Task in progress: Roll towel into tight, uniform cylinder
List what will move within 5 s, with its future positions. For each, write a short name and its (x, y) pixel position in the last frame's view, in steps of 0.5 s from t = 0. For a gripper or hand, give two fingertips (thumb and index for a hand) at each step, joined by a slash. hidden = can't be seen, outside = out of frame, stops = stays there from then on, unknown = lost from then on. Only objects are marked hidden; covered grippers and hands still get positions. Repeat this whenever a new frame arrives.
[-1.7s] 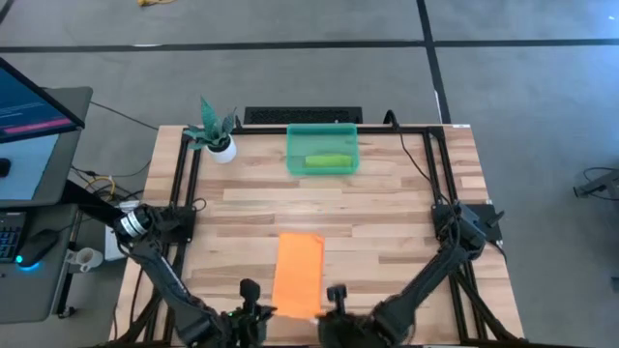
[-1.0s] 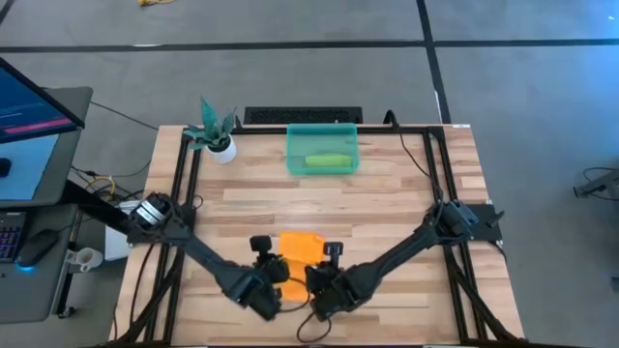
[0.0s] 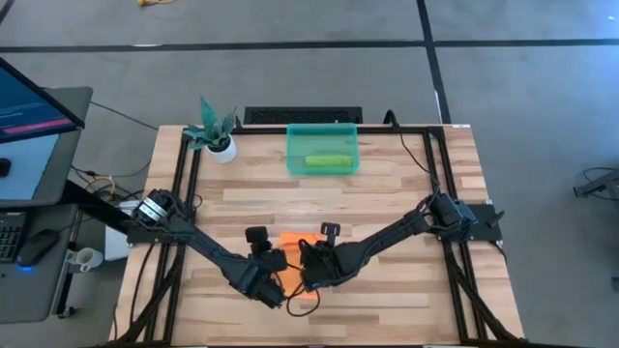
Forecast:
robot's left gripper: (272, 246)/(273, 252) (275, 274)/(276, 280) (268, 259)/(270, 266) (278, 261)/(279, 268) (295, 257)/(295, 260) (288, 234)/(289, 236) (287, 240)/(288, 242) (290, 276)/(290, 278) (288, 284)/(288, 287) (289, 292)/(289, 295) (289, 297)/(290, 300)
robot's right gripper: (316, 246)/(316, 246) (315, 246)/(316, 241) (320, 243)/(324, 230) (335, 268)/(339, 255) (320, 271)/(323, 262) (309, 283)/(311, 275) (307, 288)/(309, 280) (310, 294)/(311, 287) (314, 298)/(316, 291) (321, 300)/(322, 293) (315, 298)/(316, 291)

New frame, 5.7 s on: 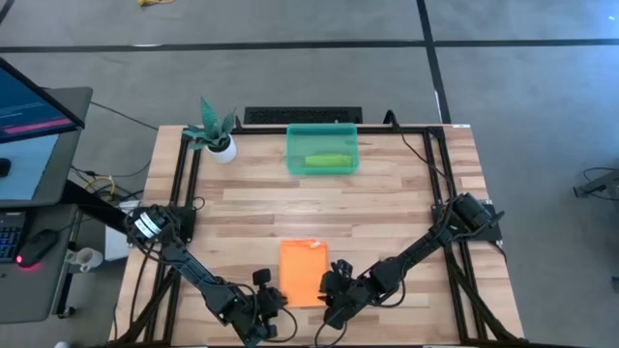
robot's left gripper: (287, 300)/(287, 303) (287, 300)/(287, 303) (287, 299)/(287, 303) (282, 293)/(282, 301) (269, 313)/(270, 320) (272, 308)/(272, 316) (281, 302)/(280, 313) (284, 298)/(283, 309) (284, 290)/(284, 300) (284, 294)/(284, 299) (285, 302)/(285, 302)
robot's right gripper: (318, 299)/(320, 292) (321, 302)/(323, 295) (322, 305)/(324, 298) (331, 304)/(332, 296) (339, 313)/(340, 304) (329, 317)/(329, 308) (321, 320)/(319, 304) (319, 319)/(317, 305) (322, 311)/(320, 298) (323, 303)/(323, 291) (326, 309)/(326, 308)

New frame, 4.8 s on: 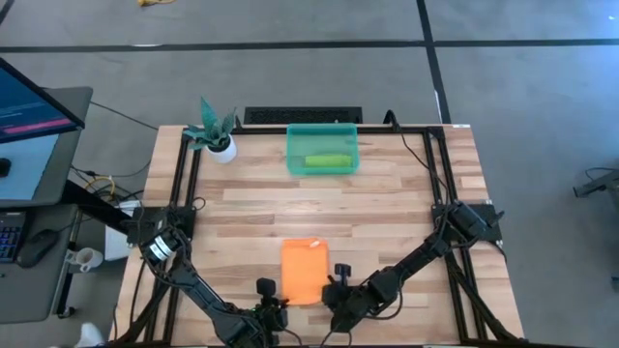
orange towel: (305, 272) (310, 297) (301, 304) (305, 301) (296, 290) (292, 285) (290, 284) stops
robot's left gripper: (285, 299)/(285, 299) (280, 326)/(280, 326) (277, 341)/(277, 341) (279, 335)/(279, 336) (280, 334)/(280, 334) (281, 331)/(281, 331) (279, 328)/(279, 329) (272, 331)/(271, 340) (294, 324)/(293, 332) (286, 305)/(286, 312) (279, 303)/(280, 310)
robot's right gripper: (324, 301)/(325, 295) (328, 335)/(328, 334) (322, 335)/(322, 334) (324, 329)/(325, 328) (318, 309)/(318, 309) (314, 295)/(314, 295) (313, 295)/(313, 294) (314, 294)/(314, 294) (314, 295)/(314, 294) (313, 295)/(314, 294) (313, 300)/(316, 295)

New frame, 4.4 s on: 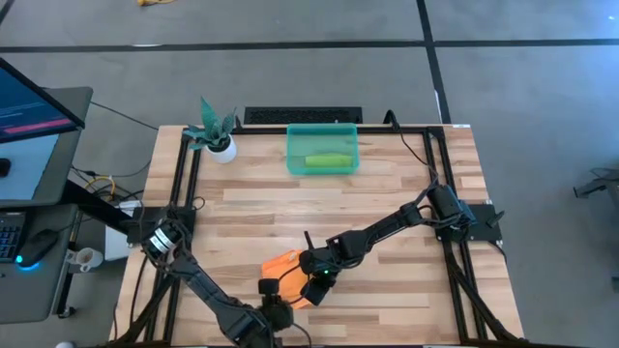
robot's right gripper: (314, 295)/(314, 294) (313, 298)/(315, 294) (317, 293)/(319, 286) (321, 318)/(320, 307) (311, 311)/(311, 310) (308, 302)/(308, 301) (313, 295)/(313, 294) (315, 286)/(315, 286) (318, 296)/(318, 296) stops

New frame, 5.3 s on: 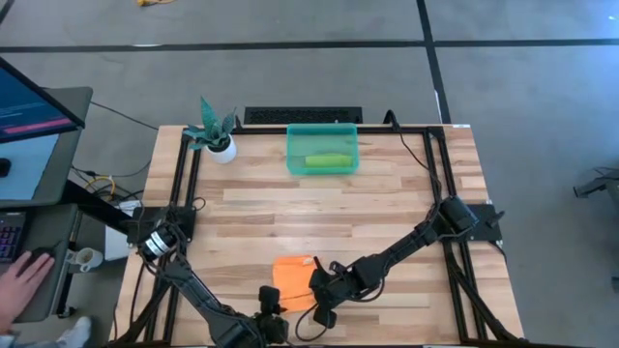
orange towel: (296, 283) (298, 284) (299, 284) (301, 285) (291, 293) (292, 291) (293, 290) (293, 289) (294, 294) (294, 297) (294, 300)
robot's left gripper: (287, 310)/(286, 321) (282, 298)/(282, 309) (279, 303)/(279, 307) (278, 306)/(278, 307) (278, 319)/(278, 320) (280, 317)/(280, 318) (281, 314)/(281, 316) (280, 312)/(280, 314) (277, 311)/(277, 312) (272, 317)/(272, 318) (269, 314)/(269, 324)
robot's right gripper: (320, 301)/(320, 300) (319, 301)/(320, 300) (319, 306)/(319, 304) (322, 317)/(323, 309) (329, 327)/(327, 317) (315, 321)/(310, 308) (311, 311)/(308, 297) (311, 303)/(311, 301) (309, 319)/(309, 319) stops

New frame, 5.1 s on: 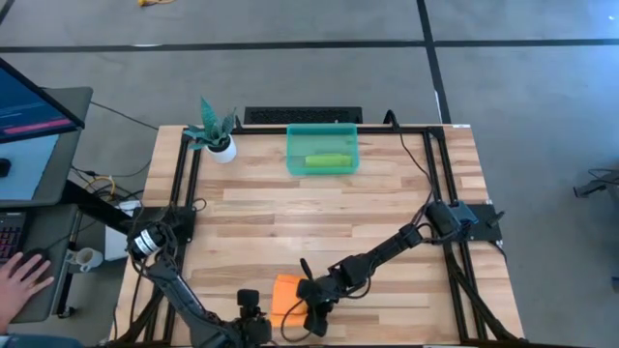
orange towel: (294, 301) (294, 300) (295, 299) (295, 299) (295, 299) (297, 298) (297, 297) (298, 297) (298, 297) (302, 294) (303, 291)
human hand: (1, 270)/(21, 253) (1, 270)/(22, 253) (1, 270)/(22, 253) (2, 269)/(23, 255) (6, 265)/(27, 266) outside outside outside outside outside outside
robot's left gripper: (266, 314)/(266, 325) (274, 336)/(273, 346) (281, 309)/(280, 319) (277, 306)/(277, 316) (275, 309)/(276, 318) (274, 310)/(275, 317) (275, 309)/(276, 317) (275, 308)/(277, 316) (276, 308)/(277, 315) (278, 304)/(280, 313) (272, 296)/(274, 307)
robot's right gripper: (309, 321)/(310, 320) (308, 317)/(308, 316) (309, 319)/(309, 318) (308, 322)/(310, 317) (309, 327)/(313, 317) (322, 320)/(322, 307) (316, 334)/(313, 320) (308, 325)/(308, 324) (311, 310)/(311, 310) (316, 307)/(316, 306) (320, 306)/(320, 305)

